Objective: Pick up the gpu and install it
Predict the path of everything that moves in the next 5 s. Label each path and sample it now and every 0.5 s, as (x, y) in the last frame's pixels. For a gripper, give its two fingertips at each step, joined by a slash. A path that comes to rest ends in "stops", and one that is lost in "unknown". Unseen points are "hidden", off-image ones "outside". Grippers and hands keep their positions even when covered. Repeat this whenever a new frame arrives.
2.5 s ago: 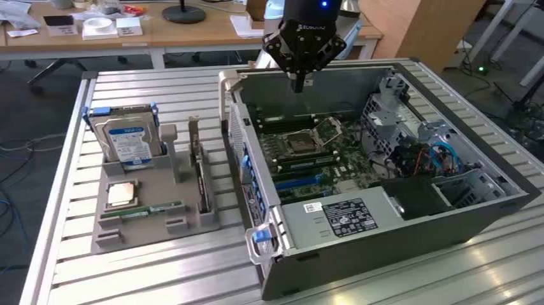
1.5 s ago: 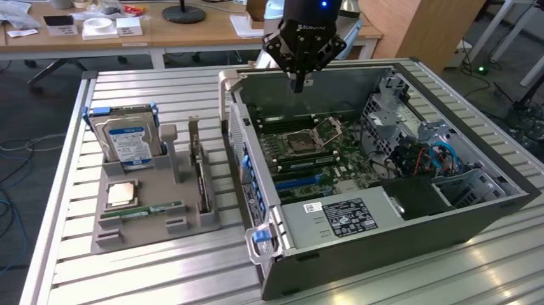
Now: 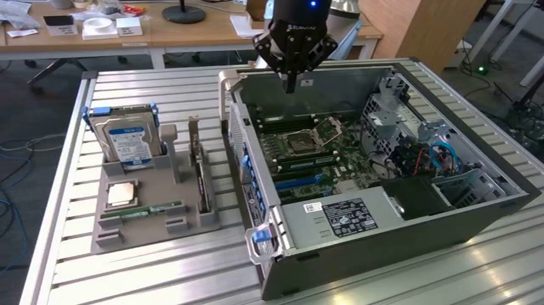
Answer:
gripper: (287, 90)/(287, 90) (283, 90)/(283, 90) (278, 91)/(277, 91) (272, 91)/(272, 91) (266, 92)/(265, 92) (259, 92)/(259, 92) (253, 93)/(252, 93) (246, 94)/(245, 94) (239, 94)/(238, 94) (231, 95)/(231, 95) (223, 96)/(223, 96)

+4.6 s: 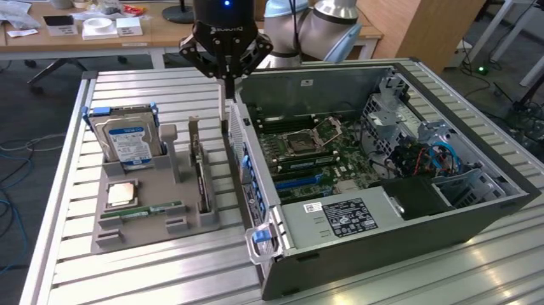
gripper: (230, 95)/(229, 95) (221, 96)/(221, 96) (214, 97)/(213, 97) (205, 98)/(205, 98) (197, 98)/(197, 98) (191, 99)/(191, 99) (190, 99)/(189, 99) (188, 100)/(188, 100) (188, 100)/(188, 100) (188, 102)/(188, 102) (189, 105)/(188, 105)

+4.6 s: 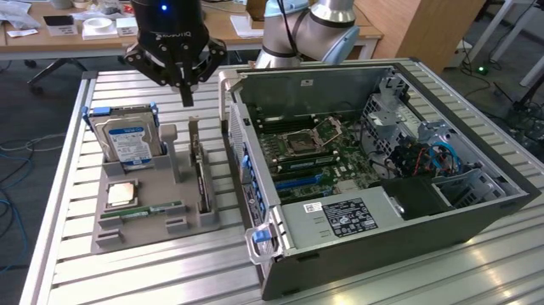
gripper: (188, 103)/(188, 103) (189, 106)/(188, 106) (189, 109)/(188, 109) (189, 109)/(188, 109) (188, 109)/(188, 109) (188, 109)/(188, 109) (188, 109)/(188, 109) (194, 109)/(182, 110) (197, 108)/(179, 110) (197, 111)/(179, 112) (198, 114)/(180, 116)

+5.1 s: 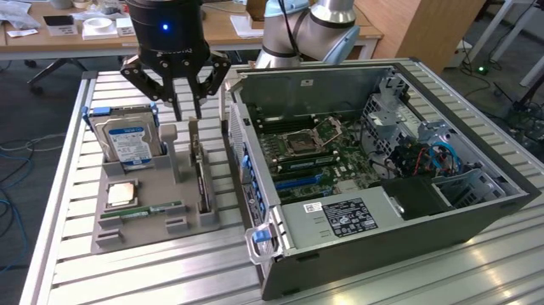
gripper: (198, 115)/(180, 117) (198, 119)/(181, 120) (199, 122)/(181, 124) (199, 125)/(182, 126) (199, 125)/(182, 126) (199, 125)/(182, 127) (199, 127)/(182, 128) (199, 129)/(183, 130) (200, 132)/(183, 134) (200, 135)/(184, 137) (200, 139)/(184, 141)

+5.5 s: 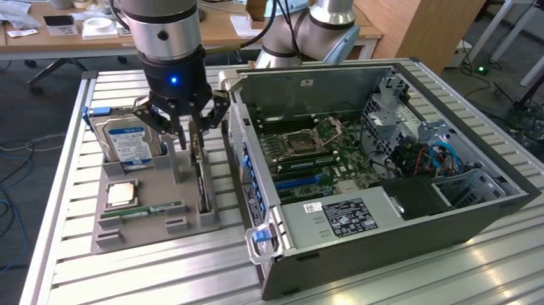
gripper: (201, 142)/(185, 144) (201, 145)/(185, 147) (201, 148)/(186, 150) (202, 151)/(186, 153) (202, 154)/(187, 155) (202, 154)/(187, 156) (202, 154)/(187, 156) (202, 154)/(187, 156) (204, 156)/(185, 158) stops

